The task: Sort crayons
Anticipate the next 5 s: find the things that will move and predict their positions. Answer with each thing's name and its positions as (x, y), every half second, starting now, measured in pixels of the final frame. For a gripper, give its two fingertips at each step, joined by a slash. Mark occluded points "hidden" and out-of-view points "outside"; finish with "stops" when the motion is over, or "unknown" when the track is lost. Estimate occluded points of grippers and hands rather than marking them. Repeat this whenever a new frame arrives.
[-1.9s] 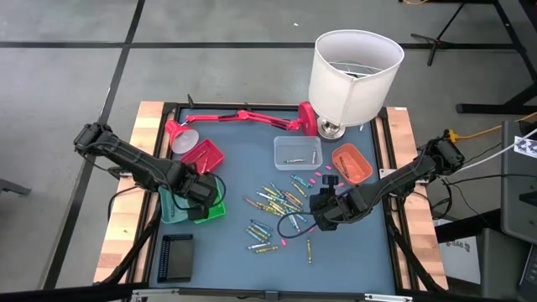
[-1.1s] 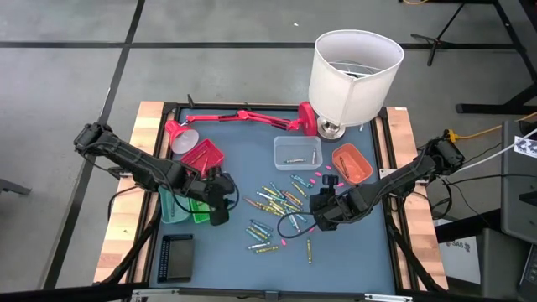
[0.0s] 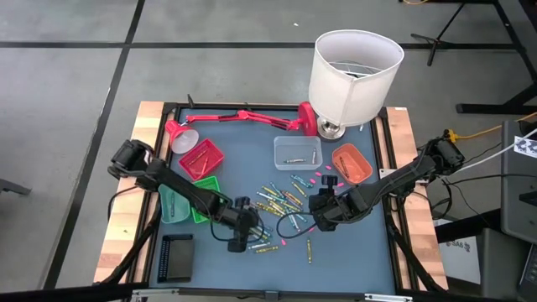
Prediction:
teal crayon: (254, 236) (254, 236) (254, 236) (254, 236) hidden hidden hidden hidden hidden hidden (175, 259)
robot's left gripper: (253, 228)/(252, 235) (251, 232)/(249, 239) (250, 232)/(250, 235) (250, 233)/(250, 234) (243, 237)/(243, 238) (211, 246)/(211, 246) (174, 259)/(175, 260) (164, 259)/(164, 260) (165, 254)/(167, 259) (191, 245)/(193, 251) (226, 221)/(227, 225)

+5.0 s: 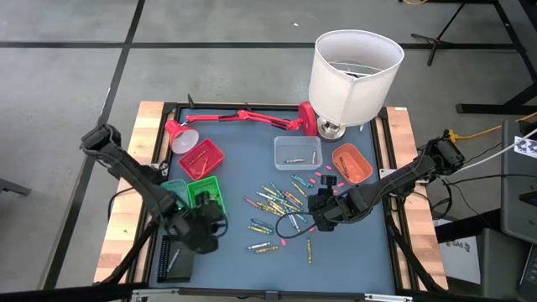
robot's left gripper: (226, 221)/(227, 225) (252, 213)/(252, 217) (261, 218)/(260, 222) (260, 219)/(259, 223) (259, 222)/(258, 226) (257, 218)/(257, 222) (257, 216)/(256, 220) (256, 218)/(256, 218) (237, 211)/(237, 211) (192, 203)/(193, 204) (172, 201)/(172, 201)
robot's right gripper: (313, 203)/(314, 196) (313, 203)/(314, 196) (313, 203)/(314, 197) (312, 203)/(313, 197) (312, 203)/(313, 197) (312, 203)/(313, 197) (311, 204)/(311, 198) (310, 205)/(310, 199) (308, 209)/(309, 203) (308, 210)/(308, 203) (304, 211)/(304, 205)

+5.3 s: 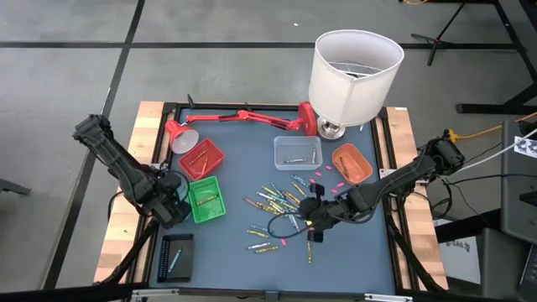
robot's left gripper: (170, 203)/(170, 203) (168, 205)/(171, 207) (185, 201)/(189, 205) (199, 215)/(202, 219) (208, 218)/(210, 222) (209, 217)/(212, 221) (213, 217)/(215, 220) (220, 209)/(222, 213) (229, 204)/(231, 208) stops
robot's right gripper: (298, 217)/(298, 211) (293, 223)/(293, 217) (292, 222)/(294, 217) (292, 224)/(294, 219) (293, 226)/(295, 221) (296, 230)/(298, 225) (296, 229)/(299, 224) stops

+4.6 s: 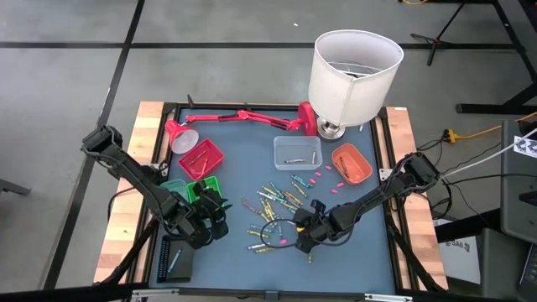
robot's left gripper: (230, 201)/(232, 205) (230, 201)/(232, 205) (232, 198)/(233, 203) (236, 194)/(238, 198) (245, 203)/(246, 207) (247, 213)/(246, 218) (252, 220)/(251, 225) (255, 228)/(254, 232) (255, 231)/(254, 235) stops
robot's right gripper: (300, 225)/(300, 225) (297, 222)/(297, 222) (293, 193)/(293, 193) (297, 158)/(297, 157) (297, 156)/(298, 155) stops

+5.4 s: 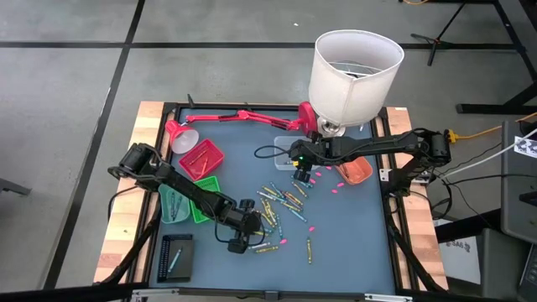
robot's left gripper: (253, 233)/(253, 233) (247, 228)/(247, 228) (231, 212)/(231, 213) (205, 198)/(205, 199) (202, 201)/(203, 202) (204, 198)/(207, 202) (207, 196)/(210, 200) (208, 197)/(211, 200) (211, 195)/(214, 199) (224, 198)/(226, 202) (240, 205)/(241, 210)
robot's right gripper: (296, 159)/(299, 152) (296, 159)/(299, 152) (296, 160)/(299, 153) (294, 170)/(296, 163) (294, 190)/(295, 183) (296, 206)/(297, 198) (304, 218)/(305, 210) (302, 222)/(304, 214) (304, 221)/(306, 214) (305, 219)/(305, 218) (299, 219)/(299, 218)

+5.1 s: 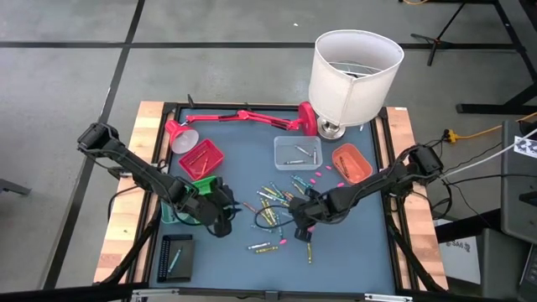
teal crayon: hidden (262, 206) (253, 206) (251, 206) (251, 208) (249, 218) hidden hidden hidden hidden (188, 242)
robot's left gripper: (241, 206)/(242, 210) (245, 208)/(245, 213) (253, 204)/(254, 209) (256, 204)/(256, 206) (256, 205)/(256, 206) (245, 228)/(245, 229) (201, 260)/(201, 261) (173, 262)/(173, 263) (176, 252)/(177, 253) (180, 248)/(183, 253) (187, 248)/(190, 253)
robot's right gripper: (295, 218)/(296, 218) (267, 207)/(267, 206) (257, 206)/(257, 204) (257, 206)/(257, 204) (257, 207)/(257, 205) (264, 216)/(264, 208) (275, 216)/(274, 207) (277, 215)/(276, 207) (286, 211)/(286, 203) (289, 206)/(291, 198) (290, 205)/(292, 198)

